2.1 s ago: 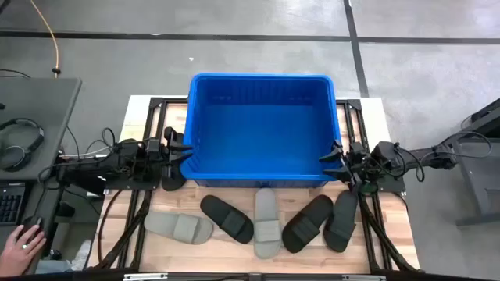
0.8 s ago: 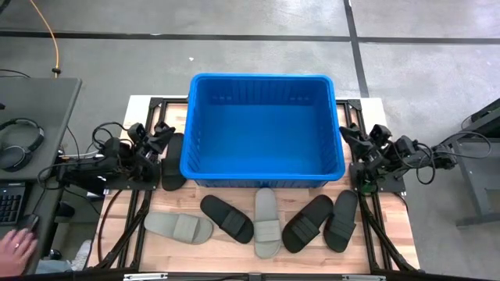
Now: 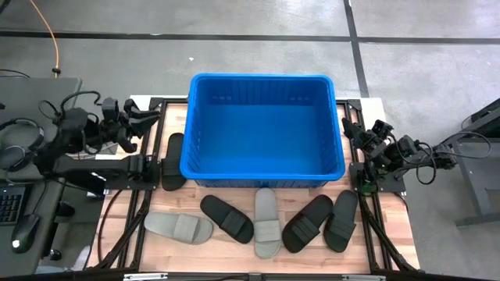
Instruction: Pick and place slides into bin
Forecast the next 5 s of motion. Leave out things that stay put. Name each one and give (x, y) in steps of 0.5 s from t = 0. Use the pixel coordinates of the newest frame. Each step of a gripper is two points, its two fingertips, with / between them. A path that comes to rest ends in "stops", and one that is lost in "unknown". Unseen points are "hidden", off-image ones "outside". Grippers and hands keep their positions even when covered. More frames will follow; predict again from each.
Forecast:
robot's left gripper: (162, 114)/(162, 118) (161, 132)/(159, 135) (151, 155)/(150, 157) (152, 142)/(151, 145) (144, 167)/(144, 168) (159, 167)/(159, 167) (172, 210)/(172, 210) (164, 209)/(167, 212) (165, 221)/(172, 226) (167, 220)/(171, 223) (171, 221)/(177, 225)
robot's right gripper: (349, 124)/(342, 119) (347, 126)/(340, 121) (346, 125)/(340, 121) (346, 124)/(340, 120) (345, 127)/(338, 123) (343, 129)/(337, 125) (342, 130)/(336, 126) (337, 137)/(330, 133) stops

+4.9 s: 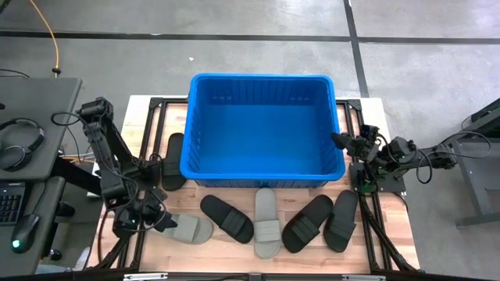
light gray slide sandal: (179, 227) (179, 227) (179, 227) (183, 229) (185, 232) (190, 230) (198, 202) (221, 143) (239, 114) (253, 102) (257, 100)
robot's left gripper: (171, 222)/(177, 226) (174, 222)/(179, 224) (181, 225)/(185, 226) (187, 227)/(188, 228) (188, 235)/(188, 235) (189, 234)/(189, 234) (192, 192)/(192, 192) (218, 135)/(218, 135) (247, 113)/(247, 113) (255, 103)/(255, 103) (255, 103)/(255, 103)
robot's right gripper: (337, 135)/(329, 133) (336, 137)/(329, 134) (334, 138)/(328, 135) (333, 138)/(327, 136) (337, 136)/(330, 133) (342, 134)/(334, 131) (342, 133)/(334, 131) (352, 125)/(345, 119) (330, 109)/(331, 98) (299, 106)/(299, 93) (282, 106)/(282, 94)

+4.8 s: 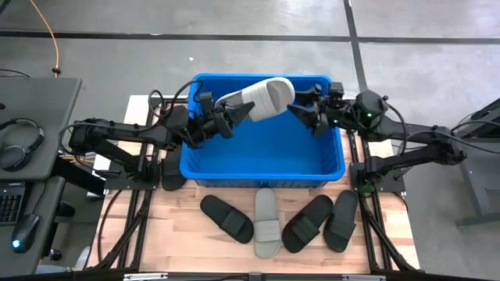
light gray slide sandal: (257, 100) (256, 100) (257, 100) (285, 93) (306, 91) (305, 106) (305, 113) (304, 114) (301, 117) (302, 119) (302, 122)
robot's left gripper: (255, 103)/(255, 103) (255, 103)/(255, 104) (255, 104)/(255, 104) (257, 107)/(258, 110) (245, 104)/(246, 109) (245, 112)/(245, 117) (247, 116)/(246, 121) (253, 112)/(254, 116) (272, 100)/(274, 105) (276, 105)/(277, 110) (276, 106)/(277, 110)
robot's right gripper: (287, 106)/(286, 94) (283, 101)/(283, 93) (283, 95)/(283, 94) (303, 70)/(304, 69) (318, 76)/(318, 76) (310, 82)/(310, 82) (306, 90)/(306, 90) (305, 90)/(305, 90) (301, 93)/(301, 93) (300, 97)/(300, 97) (299, 99)/(299, 99)

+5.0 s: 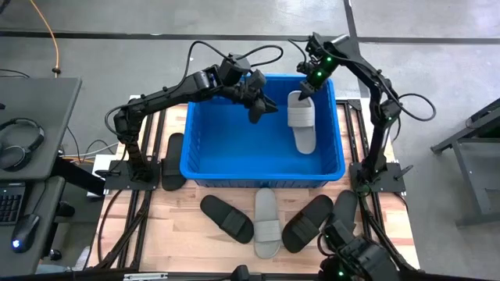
robot's left gripper: (276, 106)/(277, 110) (273, 109)/(275, 114) (271, 111)/(273, 116) (269, 113)/(271, 118) (269, 113)/(271, 118) (269, 113)/(271, 118) (269, 113)/(271, 118) (269, 113)/(271, 118) (269, 113)/(271, 118) (268, 114)/(269, 119) (246, 131)/(245, 135)
robot's right gripper: (299, 99)/(299, 99) (296, 101)/(296, 101) (296, 104)/(296, 104) (293, 103)/(293, 103) (296, 95)/(296, 95) (298, 101)/(298, 101) (301, 106)/(301, 106) (301, 107)/(301, 107) (303, 101)/(306, 98) (303, 100)/(306, 97) (298, 115)/(299, 112)

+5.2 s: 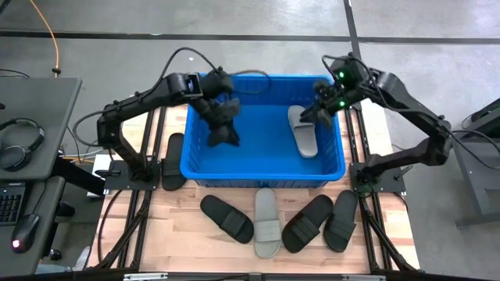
robot's left gripper: (238, 143)/(238, 148) (235, 190)/(233, 197) (248, 218)/(246, 226) (238, 227)/(237, 236) (223, 231)/(222, 241) (222, 228)/(221, 238) (221, 223)/(221, 233) (220, 222)/(220, 232) (217, 220)/(218, 229) (213, 225)/(213, 235) (212, 226)/(212, 236)
robot's right gripper: (299, 122)/(299, 118) (303, 166)/(302, 161) (309, 187)/(308, 180) (299, 239)/(297, 232) (285, 254)/(284, 245) (282, 240)/(283, 232) (272, 248)/(272, 240) (268, 257)/(267, 242) (268, 249)/(266, 235) (264, 239)/(263, 227) (267, 233)/(267, 223)

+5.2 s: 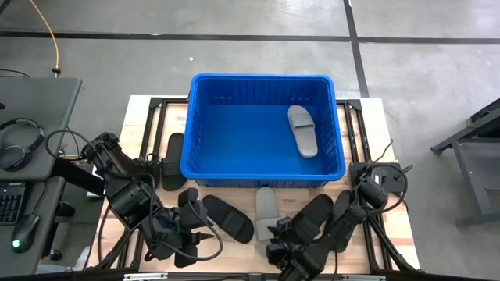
light gray slide sandal: (270, 222) (270, 222) (269, 225) (272, 215) (278, 194) (284, 173) (298, 142) (311, 112) (307, 109) (302, 107) (299, 105)
robot's left gripper: (212, 226)/(212, 236) (212, 226)/(212, 236) (212, 226)/(212, 236) (212, 226)/(212, 236) (213, 219)/(214, 229) (214, 170)/(215, 181) (218, 119)/(216, 130) (243, 101)/(238, 127) (249, 99)/(246, 123) (249, 104)/(246, 118) (247, 111)/(247, 114)
robot's right gripper: (268, 235)/(268, 228) (268, 239)/(268, 229) (268, 238)/(268, 235) (269, 241)/(269, 241) (277, 228)/(277, 228) (295, 164)/(295, 164) (321, 101)/(321, 101) (336, 98)/(336, 98) (325, 97)/(325, 97) (321, 97)/(321, 97) (320, 91)/(320, 88)

